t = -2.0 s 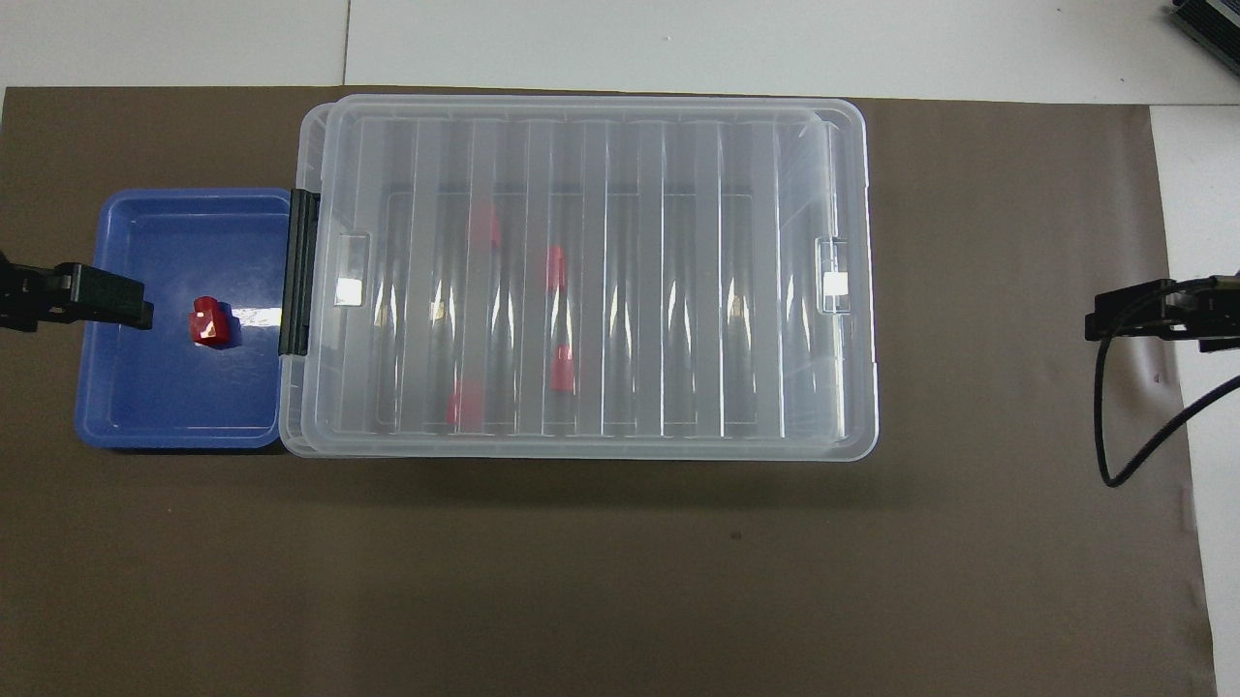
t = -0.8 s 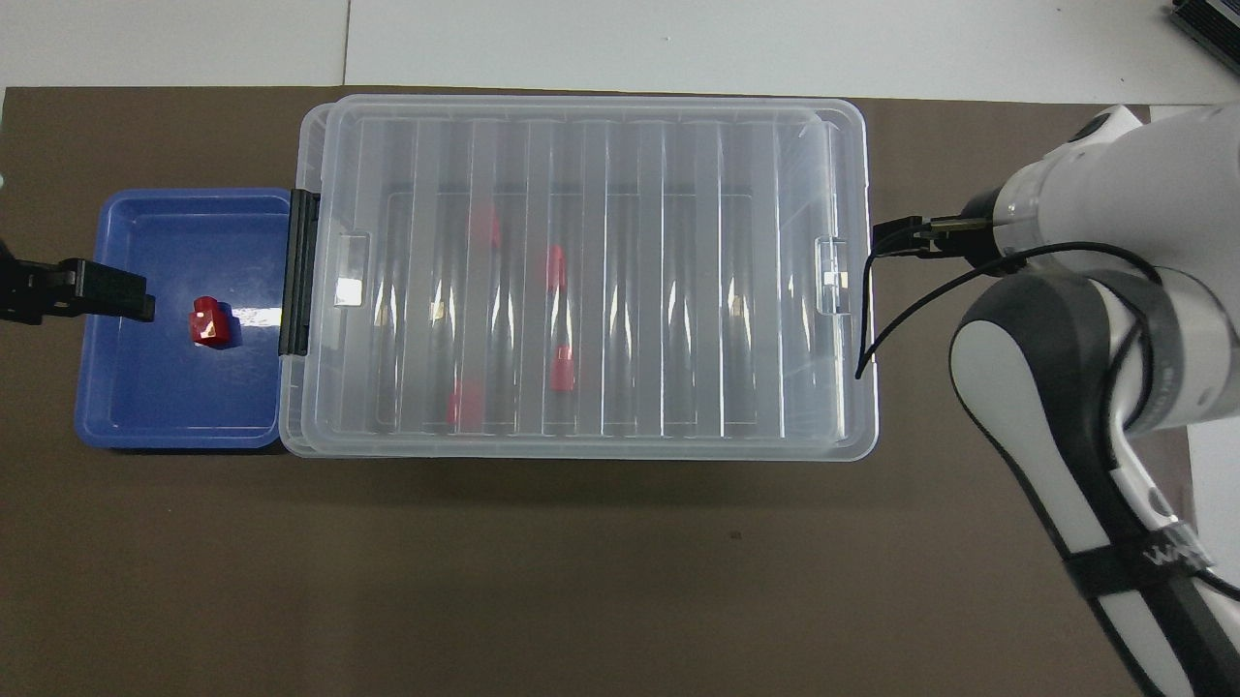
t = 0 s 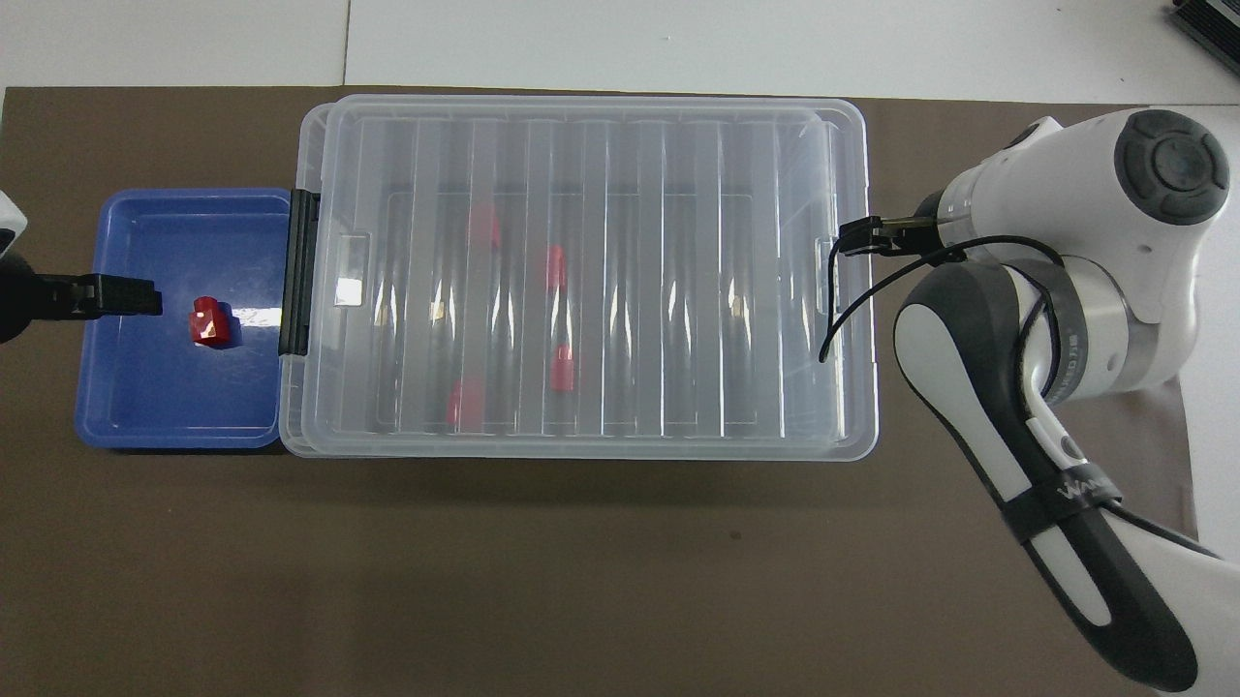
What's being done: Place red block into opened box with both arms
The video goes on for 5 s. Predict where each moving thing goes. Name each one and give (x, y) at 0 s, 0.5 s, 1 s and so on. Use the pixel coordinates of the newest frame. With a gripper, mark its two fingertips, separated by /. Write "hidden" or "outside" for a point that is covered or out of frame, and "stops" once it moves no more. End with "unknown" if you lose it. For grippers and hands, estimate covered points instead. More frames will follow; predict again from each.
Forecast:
red block: (209, 323) (209, 323) (209, 323) (209, 323) (209, 323) (204, 317) (195, 299) (208, 254) (311, 239) (381, 264) (402, 278)
clear ribbed plastic lid: (593, 277) (632, 277) (671, 277) (694, 277) (724, 277) (749, 277) stops
robot's left gripper: (149, 300)/(52, 306) (173, 297)/(88, 304) (208, 310)/(134, 319) (227, 317)/(157, 325) (230, 313)/(166, 323) (224, 313)/(199, 317) (170, 286)/(141, 291) (222, 240)/(193, 254) (328, 218)/(302, 236) (385, 247)/(359, 259) (433, 271)/(407, 278)
robot's right gripper: (927, 250)/(850, 249) (969, 251)/(890, 250) (1016, 258)/(934, 255) (1044, 265)/(961, 263) (1078, 269)/(993, 268) (1104, 271)/(1018, 272) (1111, 263)/(1022, 265) (1183, 275)/(1081, 273) (1222, 330)/(1115, 318) (1207, 348)/(1102, 336) (1185, 350)/(1080, 341)

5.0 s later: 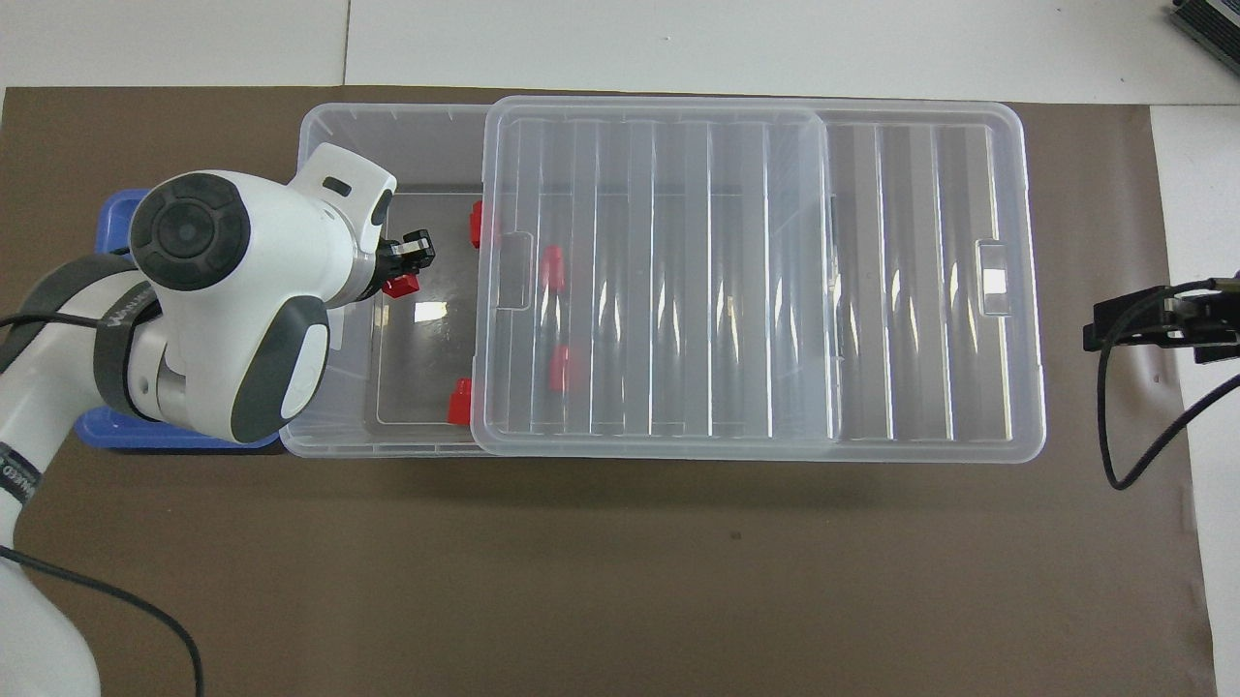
red block: (399, 277) (442, 289) (448, 298) stops
robot's left gripper: (430, 270)/(404, 277) (449, 277)/(425, 283) (456, 288)/(430, 295) (472, 282)/(409, 300) (465, 271)/(405, 309) (450, 261)/(393, 308) (417, 259)/(354, 309) (294, 260)/(201, 283) (174, 280)/(70, 287) (173, 285)/(68, 287) (163, 291)/(56, 292)
robot's right gripper: (1186, 350)/(1082, 340) (1182, 348)/(1077, 339) (1181, 348)/(1077, 339) (1181, 348)/(1077, 339) (1181, 348)/(1077, 339) (1180, 343)/(1077, 334) (1180, 343)/(1077, 334) (1177, 333)/(1081, 324) (1138, 294)/(1125, 295) (1102, 269)/(1101, 270) (1047, 259)/(1047, 259)

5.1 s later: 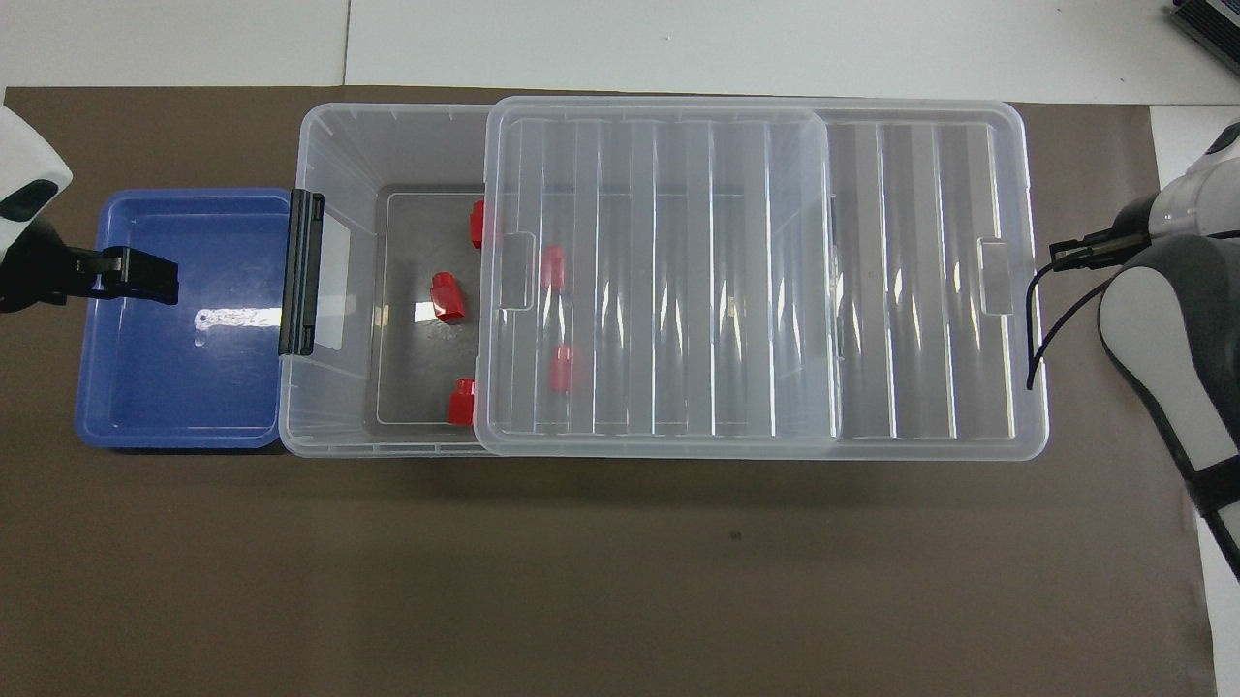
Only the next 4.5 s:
clear ribbed plastic lid: (759, 277) (718, 277) (669, 277) (624, 277) (606, 277) (580, 277) stops
robot's left gripper: (161, 292)/(53, 293) (139, 319)/(25, 321) (125, 327)/(9, 330) (126, 329)/(10, 332) (127, 329)/(11, 332) (127, 329)/(11, 332) (130, 314)/(14, 316) (151, 309)/(40, 310) stops
robot's right gripper: (1036, 258)/(1035, 258) (993, 254)/(992, 254) (947, 256)/(946, 256) (902, 260)/(902, 260) (883, 264)/(882, 264) (859, 270)/(858, 270) (859, 271)/(858, 271) (911, 264)/(876, 269) (1082, 267)/(989, 274) (1174, 311)/(1070, 301)

